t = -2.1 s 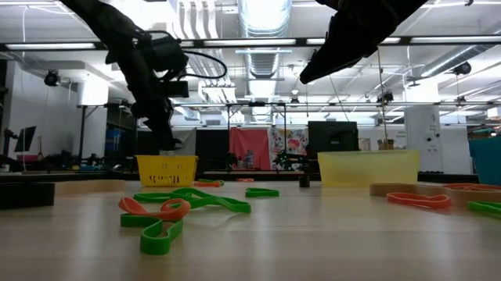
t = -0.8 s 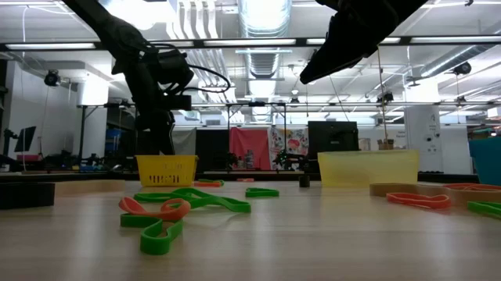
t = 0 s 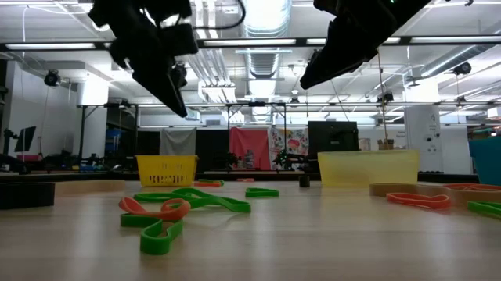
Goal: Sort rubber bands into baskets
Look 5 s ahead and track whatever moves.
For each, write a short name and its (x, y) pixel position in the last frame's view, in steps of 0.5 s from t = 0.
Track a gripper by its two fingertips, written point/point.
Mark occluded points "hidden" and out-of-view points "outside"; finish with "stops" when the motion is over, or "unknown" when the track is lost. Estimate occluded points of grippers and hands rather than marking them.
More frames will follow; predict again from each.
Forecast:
green rubber band: (161, 197) (161, 197) (161, 197) (161, 197) (163, 195) (122, 131) (70, 50) hidden hidden hidden hidden
robot's left gripper: (182, 116)/(178, 112) (170, 136)/(166, 134) (162, 189)/(158, 193) (158, 197)/(156, 200) (160, 196)/(160, 196) (166, 165)/(166, 165) (109, 65)/(109, 65) outside outside outside outside

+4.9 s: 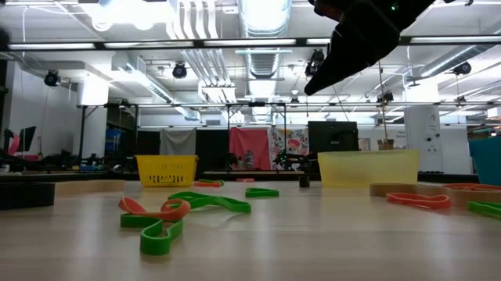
wide black rubber band: (25, 195) (25, 195) (25, 195) (25, 195) (25, 194) (25, 192) (25, 189) (66, 178) (118, 165) (160, 158) (163, 177)
robot's left gripper: outside (67, 37)/(55, 34) (62, 95)/(46, 91) (39, 150)/(27, 149) (54, 158)/(36, 157) (41, 193)/(20, 198) (30, 189)/(30, 189) (132, 135)/(132, 135) (168, 132)/(168, 132) (164, 153)/(164, 153) (166, 156)/(166, 156)

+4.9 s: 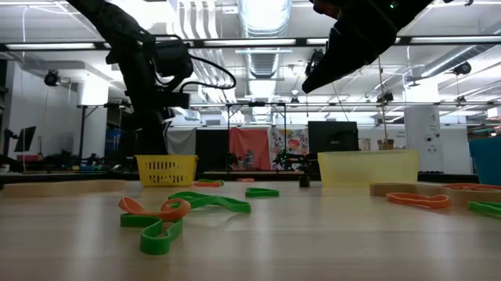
green rubber band: (262, 192) (262, 192) (262, 192) (262, 192) (262, 192) (262, 192) (262, 192) (262, 192) (262, 193) (254, 168) (213, 116)
robot's left gripper: (165, 157)/(164, 157) (172, 142)/(172, 143) (186, 90)/(183, 90) (170, 67)/(165, 66) (161, 39)/(155, 39) (147, 18)/(142, 15) (144, 33)/(140, 30) (147, 35)/(143, 32) (148, 34)/(144, 30) (151, 25)/(146, 23) (161, 47)/(142, 42)
robot's right gripper: (304, 87)/(304, 88) (304, 87)/(304, 88) (304, 88)/(305, 89) (284, 87)/(285, 90) (260, 103)/(262, 103) (249, 110)/(251, 112) (260, 130)/(261, 131) (260, 185)/(261, 182) (263, 202)/(263, 202) (244, 145)/(244, 145) (193, 75)/(193, 75)

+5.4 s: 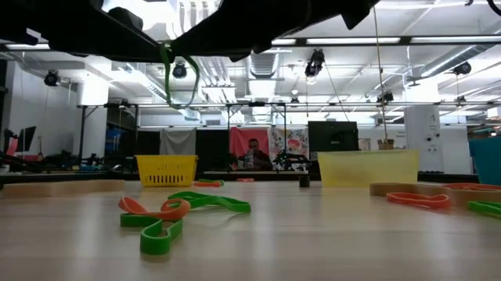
green rubber band: (179, 75) (177, 69) (143, 61) hidden hidden hidden hidden hidden hidden hidden hidden
robot's left gripper: (171, 58)/(156, 55) (167, 55)/(166, 55) (157, 53)/(157, 53) outside outside outside outside outside outside outside outside
robot's right gripper: (178, 48)/(178, 48) (174, 40)/(174, 40) (177, 40)/(178, 45) (191, 63)/(191, 69) (192, 67)/(193, 72) (192, 67)/(193, 73) (194, 69)/(194, 75) (195, 71)/(195, 77) (209, 82)/(211, 90) (233, 88)/(236, 94) (367, 124)/(367, 125)

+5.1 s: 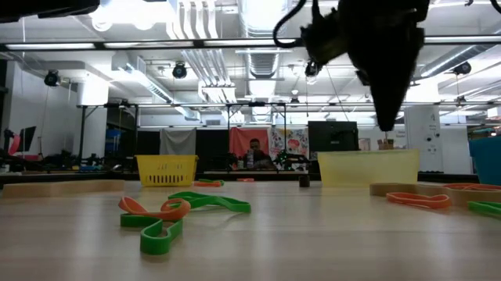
robot's left gripper: outside/(73, 0) (124, 28)/(110, 29) (146, 36)/(139, 38) (152, 21)/(148, 21) (152, 25)/(152, 26) (151, 27)/(152, 28) (151, 20)/(151, 20) (152, 17)/(151, 17) (152, 16)/(150, 16) (152, 15)/(151, 15) outside
robot's right gripper: (384, 128)/(385, 129) (402, 161)/(402, 161) (379, 163)/(379, 162) (352, 120)/(349, 120) (347, 53)/(342, 59) (378, 125)/(367, 125) (402, 186)/(386, 181) (398, 184)/(383, 180) (491, 80)/(488, 86) outside outside

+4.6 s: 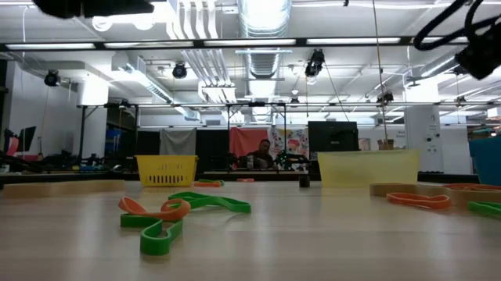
thin dark rubber band: hidden hidden hidden hidden hidden hidden hidden (343, 16) (236, 13) (180, 8) (177, 14)
robot's left gripper: (153, 7)/(153, 7) outside outside outside outside outside outside outside outside (160, 24)/(146, 20) (164, 23)/(152, 17)
robot's right gripper: outside outside outside outside outside outside outside (395, 34)/(395, 34) (244, 5)/(244, 5) outside (189, 17)/(189, 17)

